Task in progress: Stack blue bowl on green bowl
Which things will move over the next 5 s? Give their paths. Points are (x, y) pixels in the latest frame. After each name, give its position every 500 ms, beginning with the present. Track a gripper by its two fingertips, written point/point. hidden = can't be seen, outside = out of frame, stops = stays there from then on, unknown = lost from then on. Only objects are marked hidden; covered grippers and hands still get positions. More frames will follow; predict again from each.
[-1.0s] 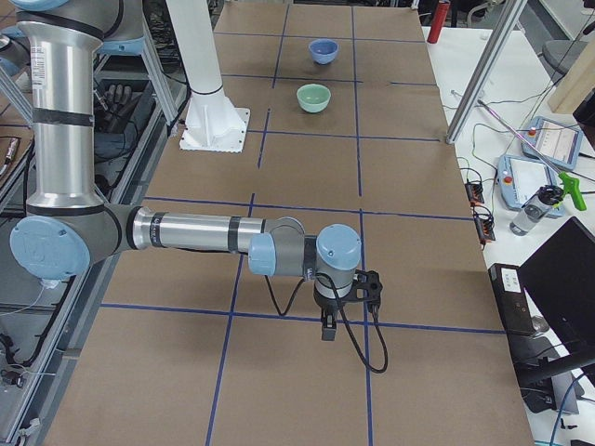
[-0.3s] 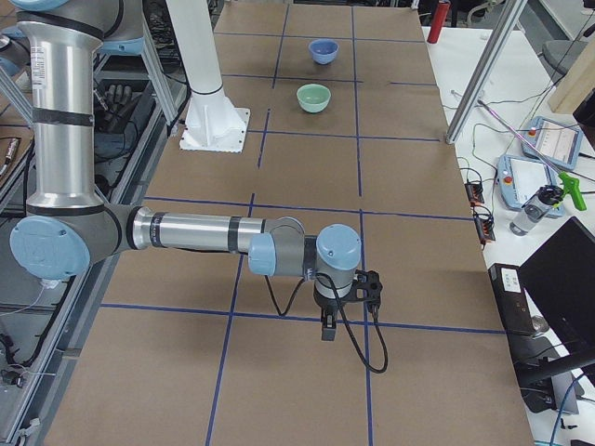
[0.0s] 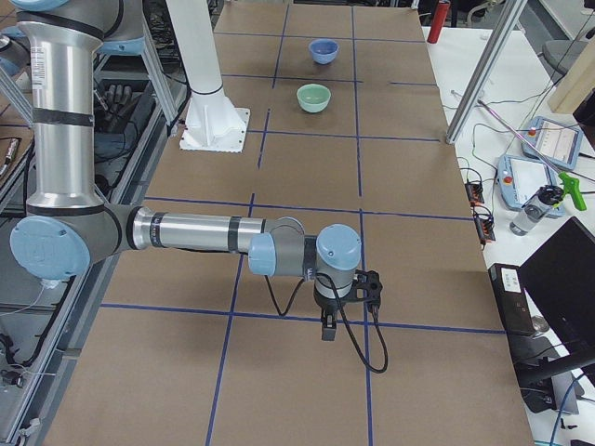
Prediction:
blue bowl: (324, 51) (324, 51) (324, 51) (324, 51) (324, 50) (324, 47) (324, 44) (322, 49) (318, 64) (314, 80) (313, 88)
left gripper: outside outside (325, 40)/(325, 36) (324, 43)/(324, 39) (322, 44)/(322, 41) (322, 40)/(322, 37) (322, 36)/(322, 34) (320, 40)/(320, 38) (315, 55)/(315, 53) (311, 70)/(311, 68) (309, 78)/(309, 76)

